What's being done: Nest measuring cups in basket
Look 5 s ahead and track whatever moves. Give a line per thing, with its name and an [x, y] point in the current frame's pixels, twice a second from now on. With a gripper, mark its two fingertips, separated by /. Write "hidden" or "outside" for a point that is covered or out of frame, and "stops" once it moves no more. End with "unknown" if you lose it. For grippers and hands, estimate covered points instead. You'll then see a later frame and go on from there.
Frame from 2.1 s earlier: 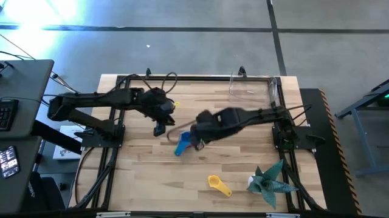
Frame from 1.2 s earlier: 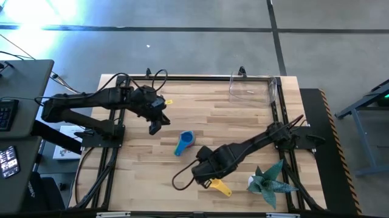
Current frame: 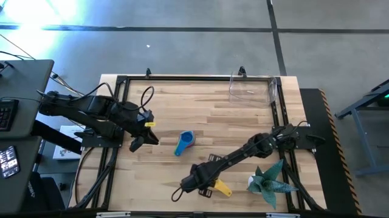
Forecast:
yellow measuring cup: [219, 185] [219, 185] [215, 185] [210, 184] [205, 184] [194, 171] [183, 156] [181, 149] [183, 144] stops
robot's left gripper: [158, 141]/[158, 143] [158, 141]/[158, 143] [158, 141]/[158, 143] [158, 141]/[158, 143] [154, 142]/[153, 143] [151, 141]/[150, 143] [150, 141]/[149, 143] [147, 141]/[146, 143] stops
robot's right gripper: [212, 177]/[214, 173] [213, 178]/[214, 173] [217, 177]/[218, 173] [217, 176]/[217, 176] [210, 173]/[210, 173] [191, 164]/[191, 164] [185, 150]/[185, 150] [191, 138]/[191, 138] stops

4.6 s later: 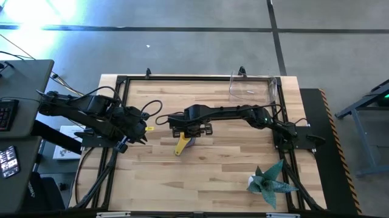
robot's left gripper: [146, 141]/[145, 143] [146, 141]/[145, 143] [148, 142]/[146, 144] [160, 140]/[159, 142] [165, 141]/[164, 143] [170, 144]/[169, 146] [174, 148]/[173, 149] [177, 149]/[176, 150] [176, 149]/[175, 150] [168, 145]/[168, 147] [160, 139]/[159, 141]
robot's right gripper: [191, 136]/[192, 136] [190, 137]/[193, 137] [187, 150]/[191, 150] [190, 152]/[193, 152] [186, 153]/[188, 153] [186, 154]/[189, 155] [186, 149]/[189, 150] [184, 148]/[187, 149] [187, 148]/[190, 149] [189, 148]/[192, 148] [191, 140]/[194, 139]

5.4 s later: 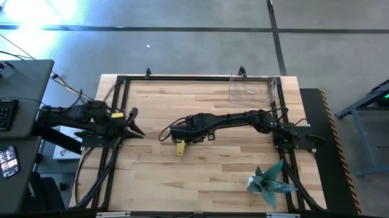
robot's left gripper: [146, 136]/[145, 138] [139, 122]/[138, 124] [142, 122]/[142, 124] [150, 126]/[149, 128] [153, 123]/[153, 125] [152, 115]/[152, 117] stops
robot's right gripper: [190, 138]/[193, 138] [189, 137]/[192, 137] [188, 136]/[191, 136] [188, 137]/[191, 137] [184, 137]/[187, 138] [181, 141]/[184, 142] [181, 143]/[184, 143] [173, 141]/[176, 141] [162, 136]/[165, 136] [170, 140]/[174, 140] [173, 145]/[183, 145]

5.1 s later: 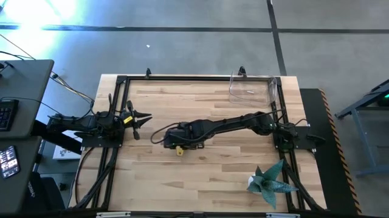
robot's right gripper: [173, 146]/[184, 146] [174, 149]/[188, 149] [174, 149]/[187, 150] [175, 150]/[185, 151] [177, 150]/[182, 151] [176, 150]/[180, 150] [175, 149]/[179, 150] [178, 150]/[183, 151] stops

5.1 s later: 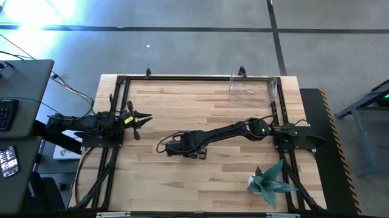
yellow measuring cup: [187, 145] [188, 144] [189, 144] [189, 144] [189, 140] [190, 138] [190, 136] [193, 123] [202, 101] [218, 81] [232, 74]
purple measuring cup stack: hidden hidden hidden hidden hidden hidden [191, 131] [193, 120] [195, 108] hidden hidden
robot's right gripper: [181, 152]/[188, 153] [186, 150]/[194, 151] [185, 150]/[193, 152] [186, 150]/[194, 151] [190, 149]/[195, 149] [191, 148]/[195, 148] [189, 144]/[194, 143] [193, 133]/[198, 132] [200, 112]/[204, 110] [213, 91]/[217, 88] [233, 81]/[237, 78]

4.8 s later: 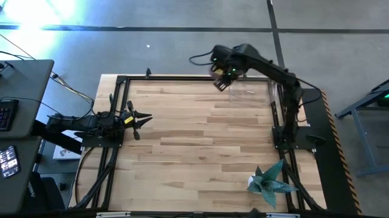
yellow measuring cup: [227, 72] [240, 78] [253, 84] [253, 86] [253, 87] [253, 89] [254, 90] [255, 94] stops
blue measuring cup: hidden hidden [251, 84] [251, 86] [252, 88] [252, 89] [252, 91] [253, 94] [253, 94] hidden [253, 94]
purple measuring cup stack: hidden hidden [249, 85] [249, 88] [249, 90] [249, 91] [251, 93] [251, 94] [251, 94] hidden [251, 94]
robot's right gripper: [225, 82]/[229, 79] [243, 89]/[246, 86] [253, 95]/[256, 93] [252, 95]/[255, 93] [254, 98]/[257, 96] [255, 100]/[258, 97] [256, 101]/[260, 97] [256, 100]/[262, 94] [239, 78]/[246, 74] [214, 96]/[217, 87] [232, 126]/[231, 116]

